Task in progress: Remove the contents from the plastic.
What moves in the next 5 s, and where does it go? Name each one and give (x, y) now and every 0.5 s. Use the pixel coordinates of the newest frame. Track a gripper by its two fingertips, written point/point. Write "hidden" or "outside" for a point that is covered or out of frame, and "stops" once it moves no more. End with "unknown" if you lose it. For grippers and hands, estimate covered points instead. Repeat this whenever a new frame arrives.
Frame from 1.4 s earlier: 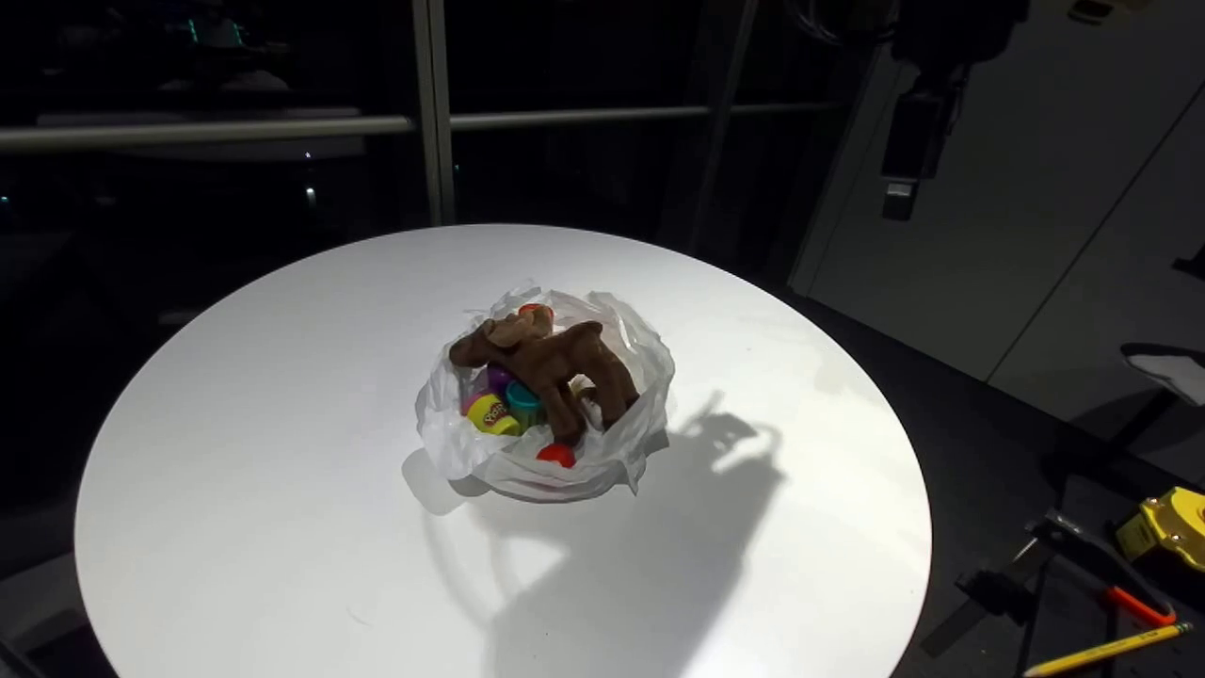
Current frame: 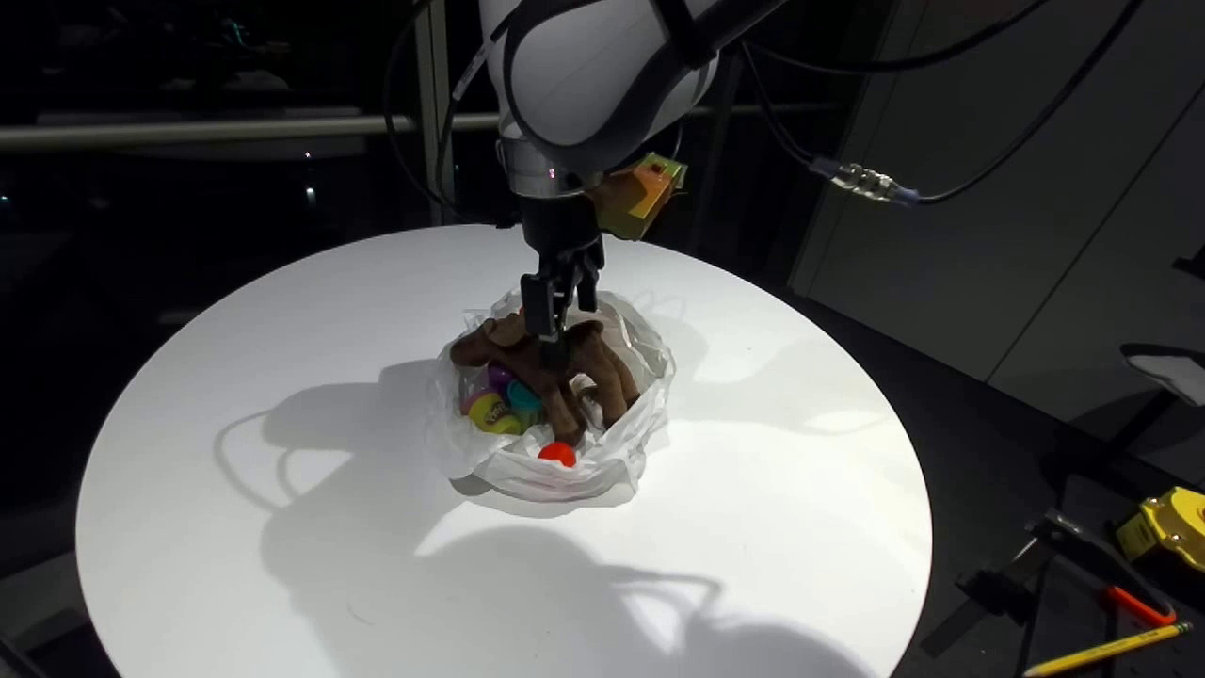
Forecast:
brown plush moose: (552, 367) (555, 359) (590, 302) (659, 254) (719, 309) (700, 334) stops
gripper: (588, 311)/(560, 354) (577, 332)/(568, 352) (599, 282)/(598, 284) (703, 215)/(701, 216) (732, 290)/(730, 292) (722, 272)/(702, 282) (687, 198)/(635, 225) (600, 259)/(549, 287) (574, 296)/(521, 314) (563, 317)/(521, 332) (551, 319)/(525, 329)

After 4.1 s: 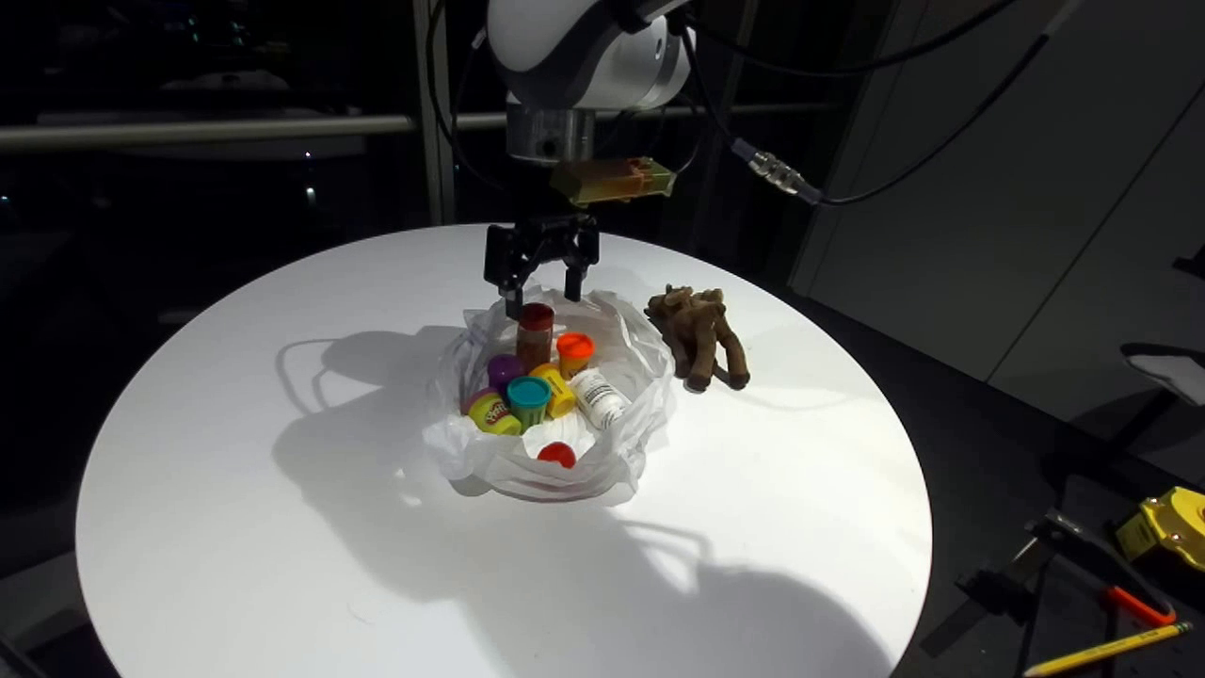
spice jar with red lid: (535, 337) (532, 336) (537, 319) (559, 284) (628, 245) (704, 295) (765, 379) (778, 404) stops
gripper: (573, 301)/(520, 319) (558, 320)/(523, 333) (552, 316)/(525, 327) (578, 253)/(551, 263) (652, 214)/(626, 221) (723, 264)/(700, 276) (801, 366)/(782, 382) (803, 380)/(779, 393) (814, 321)/(769, 342) (715, 294)/(662, 319) (636, 317)/(570, 330)

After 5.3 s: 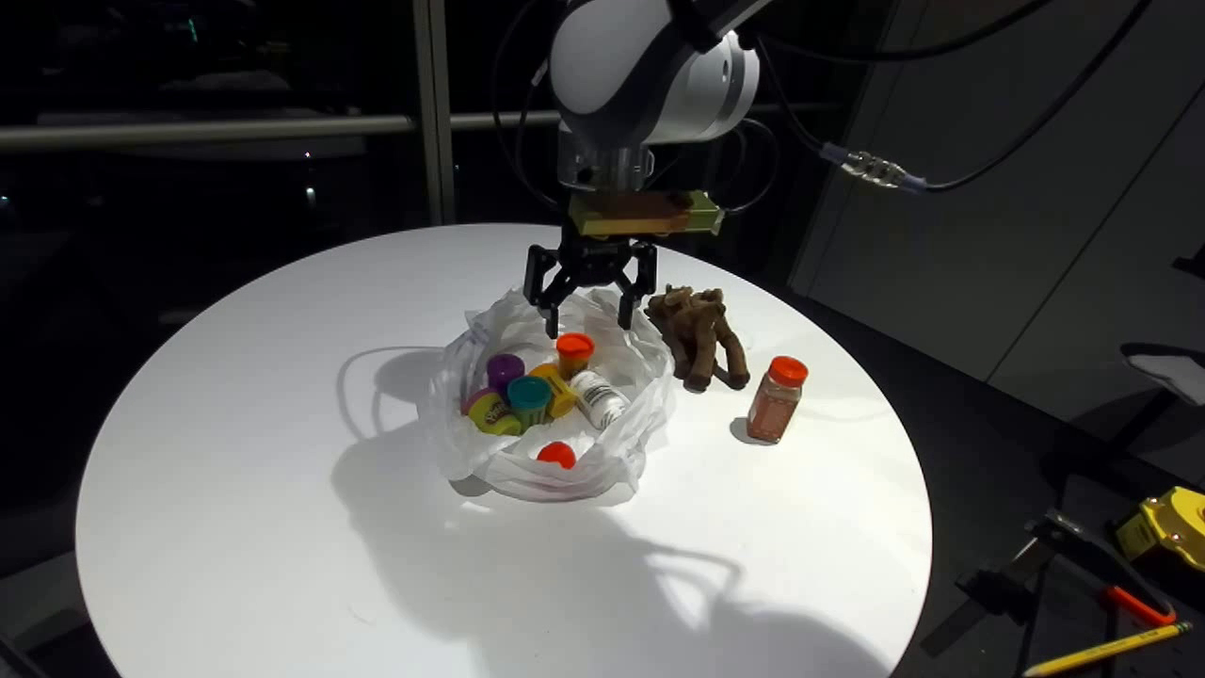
play-dough tub with orange lid: (574, 356) (574, 356) (574, 356) (570, 349) (582, 328) (622, 331) (686, 398) (744, 514) (759, 550) stops
gripper: (623, 328)/(557, 337) (610, 347)/(545, 353) (609, 349)/(550, 352) (593, 354)/(558, 356) (592, 309)/(554, 309) (648, 317)/(609, 325) (705, 378)/(669, 399) (760, 493)/(724, 521) (789, 533)/(733, 571) (772, 527)/(696, 574) (784, 407)/(707, 448)

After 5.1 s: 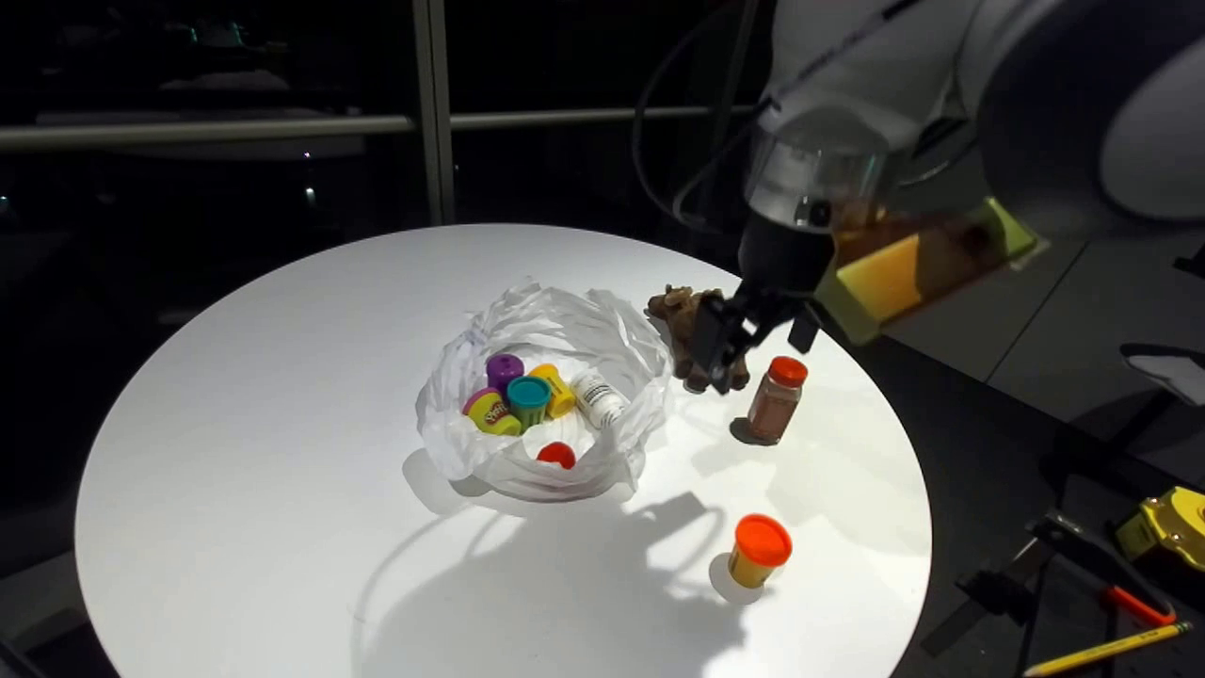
purple tub: (505, 377) (505, 377) (505, 377) (505, 377) (505, 377) (505, 377) (505, 377) (505, 377) (504, 376) (503, 372) (501, 326)
gripper: (792, 348)/(720, 386) (727, 194)/(668, 215) (655, 188)/(597, 200) (655, 190)/(598, 202) (604, 250)/(541, 269) (555, 314)/(495, 349) (538, 332)/(482, 366) (539, 337)/(487, 370) (532, 356)/(493, 383) (520, 362)/(495, 380) (519, 313)/(491, 329)

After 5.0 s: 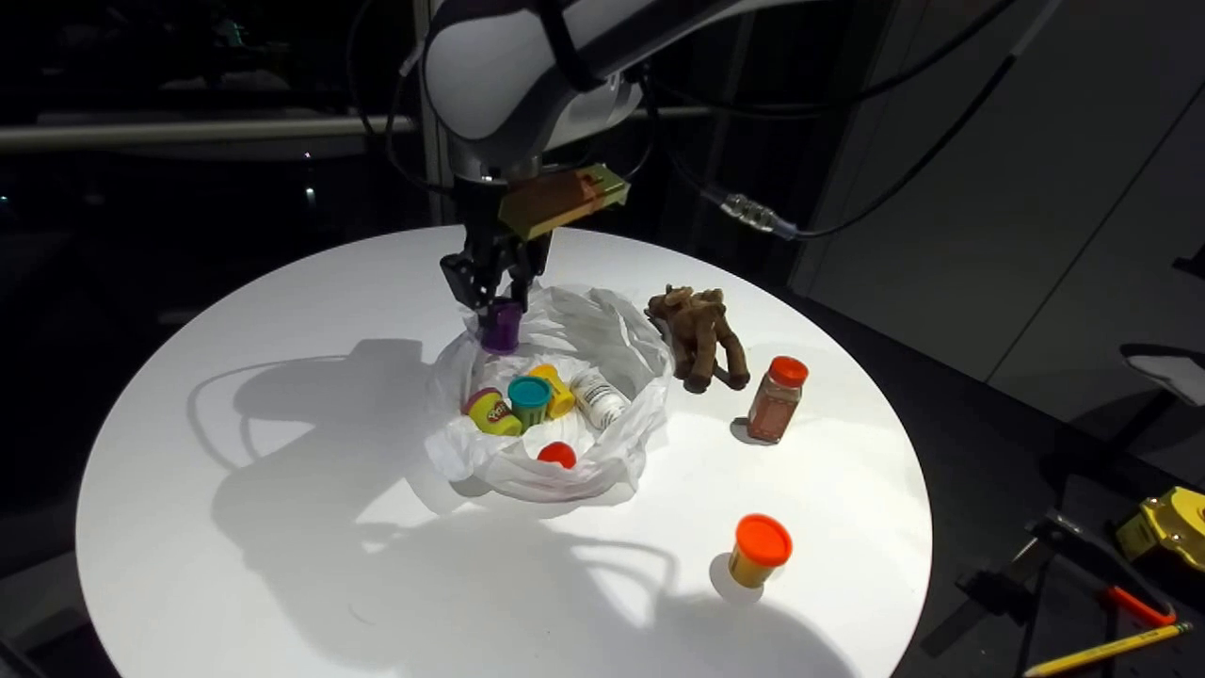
purple tub: (501, 326) (568, 284) (665, 313) (742, 373) (694, 406) (669, 406) stops
gripper: (519, 313)/(491, 329) (588, 270)/(555, 282) (693, 302)/(657, 311) (770, 361)/(732, 373) (716, 394)/(682, 406) (686, 386)/(645, 402) (693, 318)/(633, 336) (630, 249)/(561, 270) (572, 329)/(515, 367) (555, 363)/(504, 404) (550, 370)/(501, 411)

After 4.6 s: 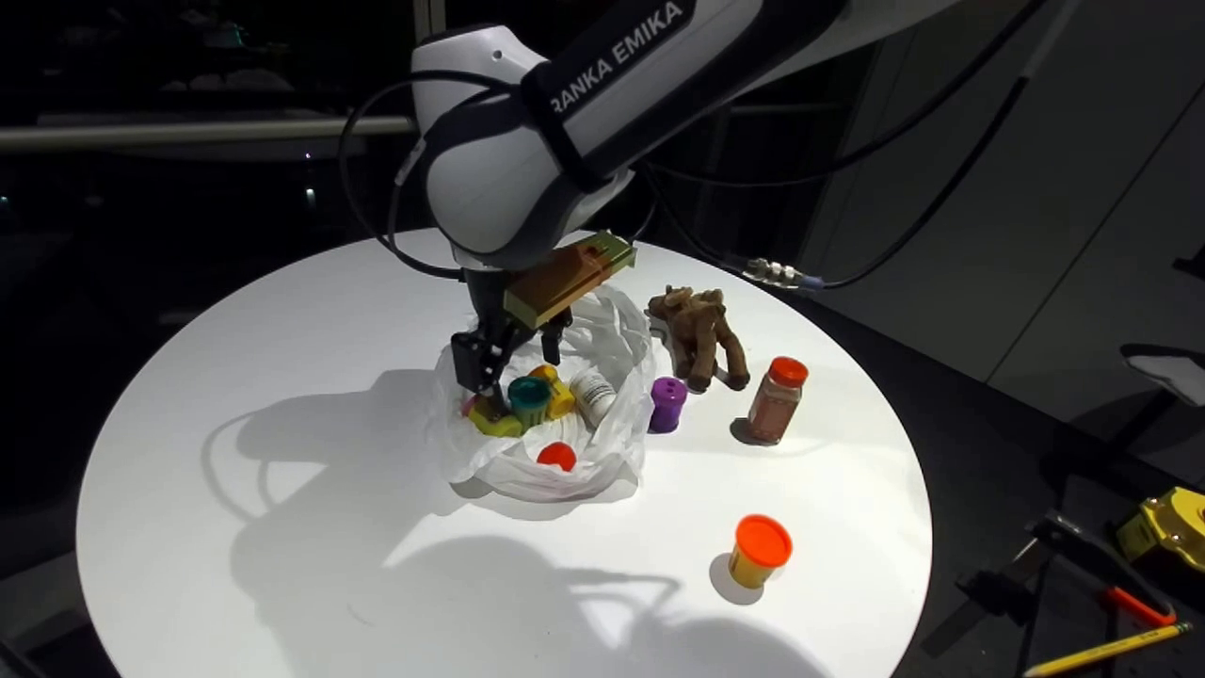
play-dough tub with teal lid: (529, 401) (531, 401) (523, 391) (514, 378) (470, 376) (444, 466) (451, 541) (444, 537) stops
gripper: (551, 363)/(501, 404) (548, 374)/(503, 411) (534, 378)/(506, 401) (522, 355)/(494, 376) (477, 331)/(441, 354) (447, 446)/(406, 480) (453, 511)/(415, 548) (451, 407)/(379, 457) (543, 352)/(496, 396) (576, 373)/(537, 417) (571, 365)/(535, 402)

